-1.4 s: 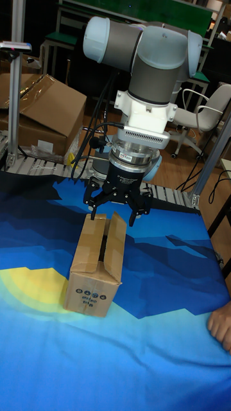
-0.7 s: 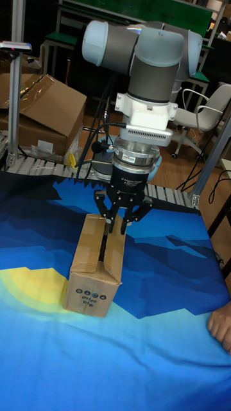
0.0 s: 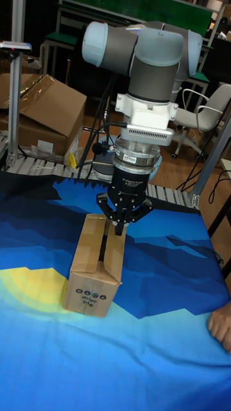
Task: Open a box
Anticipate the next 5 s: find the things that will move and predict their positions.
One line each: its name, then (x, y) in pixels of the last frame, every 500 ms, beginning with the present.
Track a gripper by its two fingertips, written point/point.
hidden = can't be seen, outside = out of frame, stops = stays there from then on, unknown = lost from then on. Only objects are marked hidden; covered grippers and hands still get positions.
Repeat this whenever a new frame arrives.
black two-finger gripper: (117, 235)/(120, 235) (111, 236)/(114, 236) (106, 236)/(109, 237) (104, 239)/(106, 239) (105, 242)/(108, 242) (102, 241)/(105, 241) (104, 240)/(107, 241) (108, 240)/(111, 241) (118, 241)/(121, 241) (133, 251)/(136, 251) (140, 262)/(144, 262)

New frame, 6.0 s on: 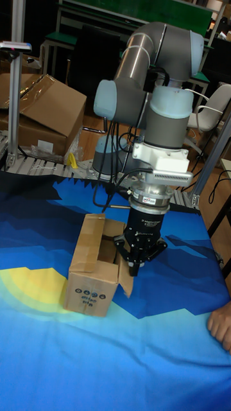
small cardboard box: (97, 265) (95, 264) (98, 264) (99, 264) (99, 264) (97, 262) (95, 260) (94, 259) (91, 258) stops
black two-finger gripper: (132, 276)/(135, 276) (126, 267)/(129, 267) (117, 255)/(120, 256) (110, 250)/(113, 251) (103, 247)/(106, 247) (94, 237)/(97, 237) (86, 227)/(89, 228) (79, 219)/(82, 220) (74, 227)/(77, 228) (73, 233)/(76, 234) (76, 233)/(79, 234)

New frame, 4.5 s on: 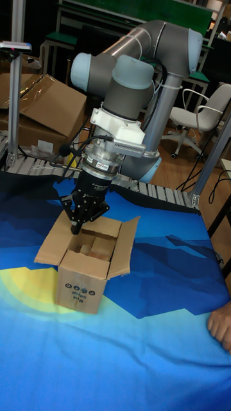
small cardboard box: (89, 259) (91, 259) (94, 258) (94, 258) (94, 258) (98, 252) (100, 249) (102, 245) (102, 243) (102, 243) (101, 245)
black two-finger gripper: (73, 233)/(76, 234) (76, 233)/(79, 234) (85, 236)/(88, 236) (95, 242)/(98, 242) (99, 246)/(102, 246) (106, 238)/(109, 237) (111, 228)/(114, 227) (118, 215)/(120, 214) (122, 208)/(125, 208) (123, 211)/(126, 210) (122, 209)/(124, 209)

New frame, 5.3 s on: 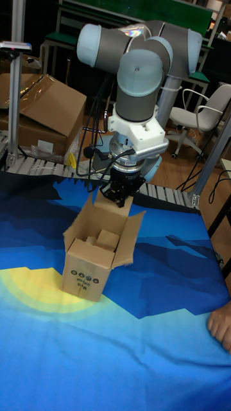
small cardboard box: (99, 246) (99, 246) (99, 246) (99, 246) (99, 246) (98, 248) (97, 248) (97, 248) (97, 248) (97, 248) (96, 250)
black two-finger gripper: (119, 207)/(122, 207) (117, 217)/(119, 216) (113, 227)/(116, 226) (108, 237)/(111, 237) (103, 248)/(105, 248) (101, 248)/(104, 248) (101, 245)/(104, 245) (105, 238)/(107, 238) (103, 242)/(106, 242) (102, 246)/(104, 246) (99, 246)/(101, 247)

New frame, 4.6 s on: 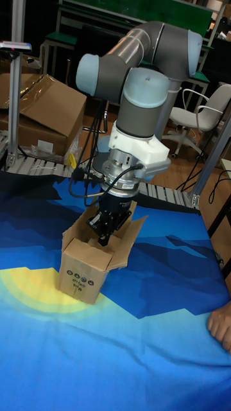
small cardboard box: (97, 248) (96, 250) (95, 252) (94, 254) (94, 254) (94, 254) (94, 253) (93, 252) (93, 251) (93, 250) (94, 249)
black two-finger gripper: (102, 246)/(104, 246) (98, 247)/(101, 247) (94, 248)/(97, 248) (91, 250)/(94, 251) (88, 257)/(91, 258) (84, 265)/(87, 265) (84, 269)/(87, 269) (85, 272)/(87, 272) (85, 275)/(88, 275) (86, 259)/(89, 260) (90, 242)/(93, 243)

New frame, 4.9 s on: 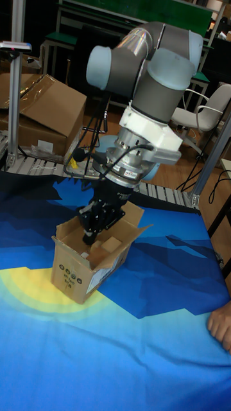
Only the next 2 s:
black two-finger gripper: (87, 244)/(90, 245) (102, 234)/(105, 235) (114, 226)/(117, 227) (116, 214)/(119, 215) (118, 202)/(121, 203)

